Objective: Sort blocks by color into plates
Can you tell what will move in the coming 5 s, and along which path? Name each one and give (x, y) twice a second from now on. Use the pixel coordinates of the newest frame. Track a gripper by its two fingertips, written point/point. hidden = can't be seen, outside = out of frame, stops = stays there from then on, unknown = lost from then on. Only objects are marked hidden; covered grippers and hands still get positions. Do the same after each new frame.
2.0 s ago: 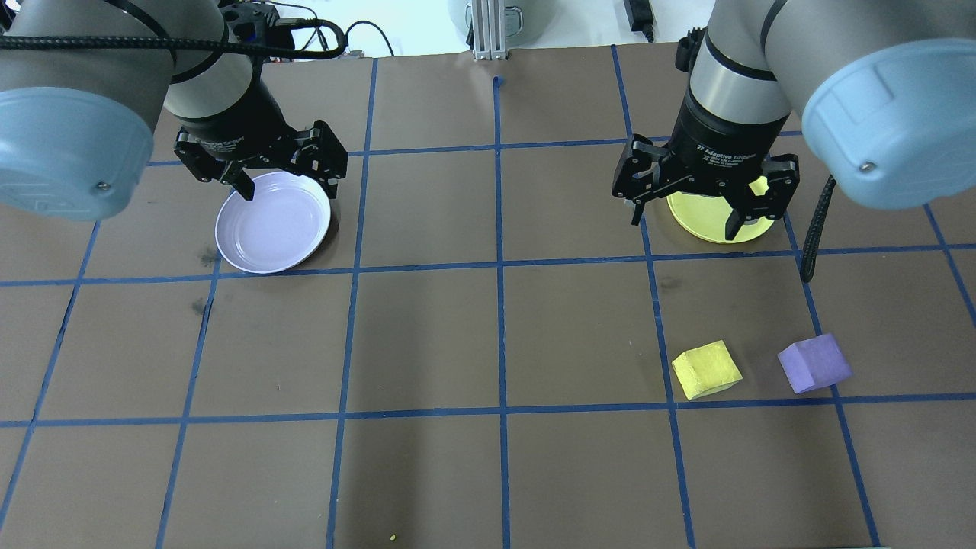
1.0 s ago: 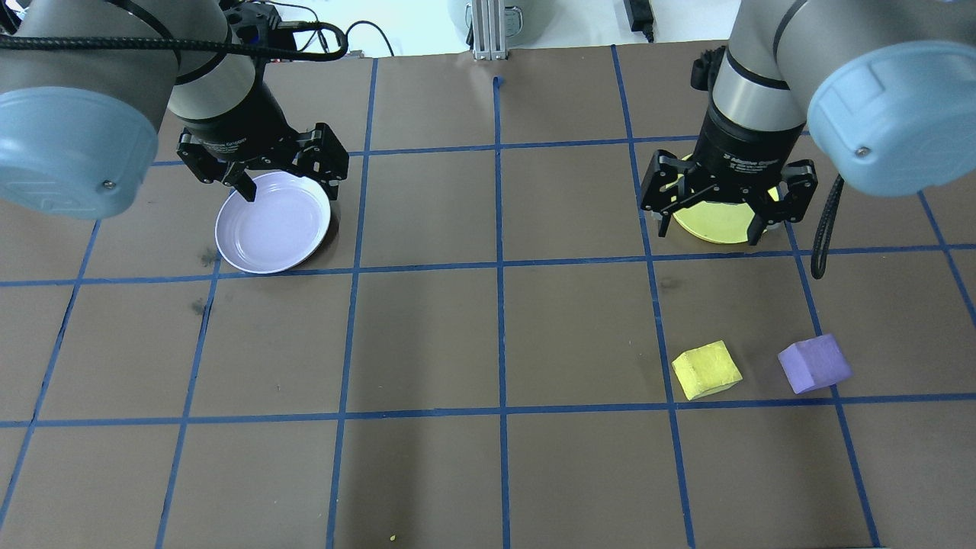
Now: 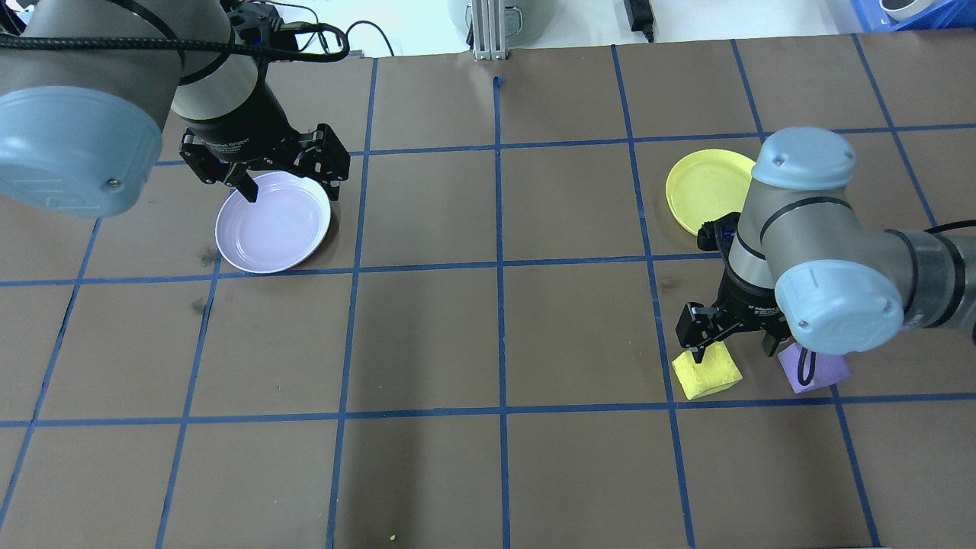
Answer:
yellow foam block: (706, 369) (706, 367) (709, 369) (712, 372) (710, 372) (713, 363) (731, 273) (740, 205) (737, 190) stops
right gripper: (698, 360)/(769, 355) (686, 357)/(745, 352) (680, 346)/(738, 338) (682, 345)/(744, 332) (676, 372)/(739, 358) (691, 366)/(739, 351) (711, 275)/(758, 257) (721, 207)/(768, 192) (719, 192)/(766, 181) (725, 201)/(786, 193) (764, 302)/(825, 286)

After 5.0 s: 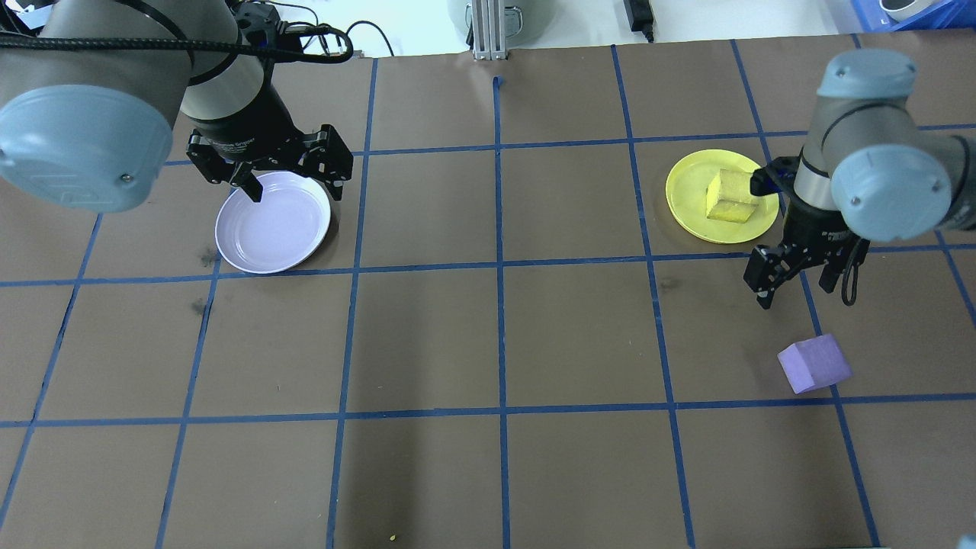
purple foam block: (814, 363) (814, 363) (814, 363) (806, 369) (776, 349) (646, 333) (521, 326) (453, 322) (442, 323) stops
left gripper: (256, 200)/(339, 198) (256, 200)/(339, 198) (258, 200)/(339, 198) (258, 200)/(339, 198) (258, 200)/(339, 198) (258, 200)/(339, 198) (259, 201)/(340, 199) (259, 201)/(341, 200) (262, 202)/(342, 200) (274, 207)/(353, 206) (320, 227)/(393, 235)
right gripper: (766, 307)/(827, 290) (787, 347)/(845, 322) (786, 374)/(840, 351) (793, 386)/(830, 357) (758, 362)/(805, 339) (625, 339)/(673, 329) (500, 326)/(548, 325) (432, 322)/(478, 325) (418, 311)/(479, 322) (473, 272)/(541, 284) (585, 240)/(663, 247)

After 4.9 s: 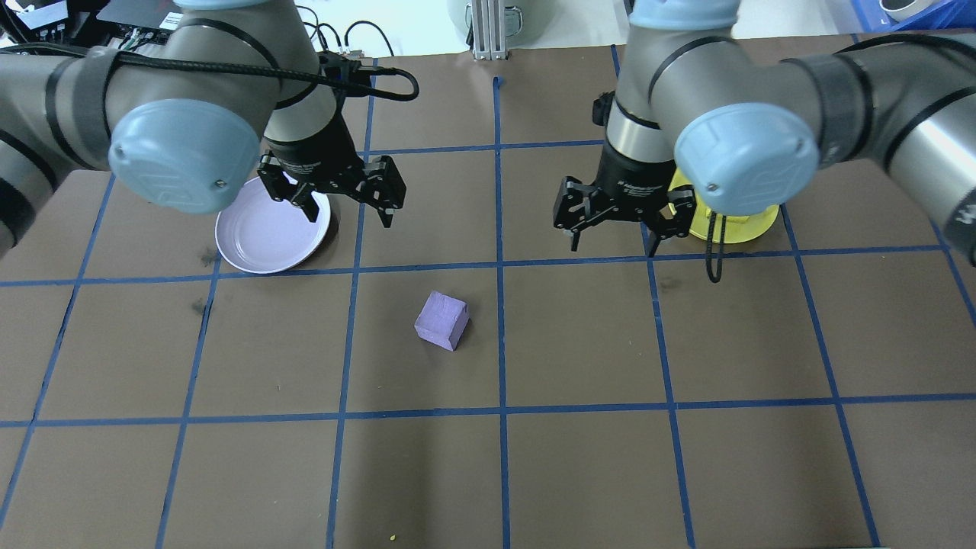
purple foam block: (442, 320) (442, 320) (442, 320) (442, 320) (442, 320) (437, 320) (424, 311) (350, 247) (291, 206) (267, 204) (279, 210)
left gripper: (313, 218)/(387, 224) (347, 263)/(415, 275) (380, 293)/(443, 306) (400, 309)/(458, 321) (403, 322)/(457, 332) (409, 319)/(455, 331) (400, 304)/(441, 320) (326, 239)/(370, 254) (265, 196)/(310, 212) (240, 195)/(284, 210) (237, 203)/(285, 212)
right gripper: (573, 249)/(650, 255) (628, 208)/(716, 215) (655, 190)/(748, 197) (658, 203)/(751, 207) (670, 225)/(764, 222) stops

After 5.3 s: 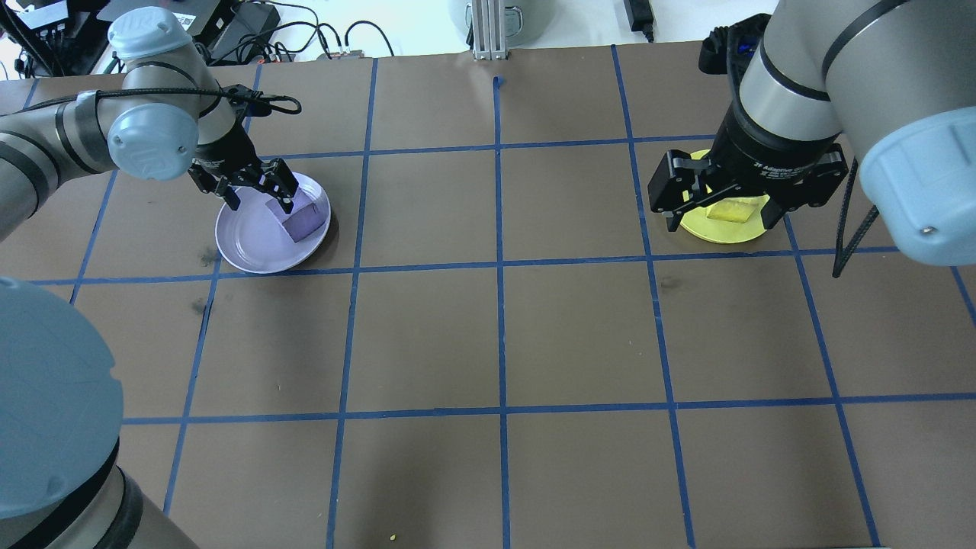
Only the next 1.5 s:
left gripper: (235, 207)/(288, 210) (218, 195)/(281, 198) (234, 185)/(309, 186) (240, 178)/(324, 180)

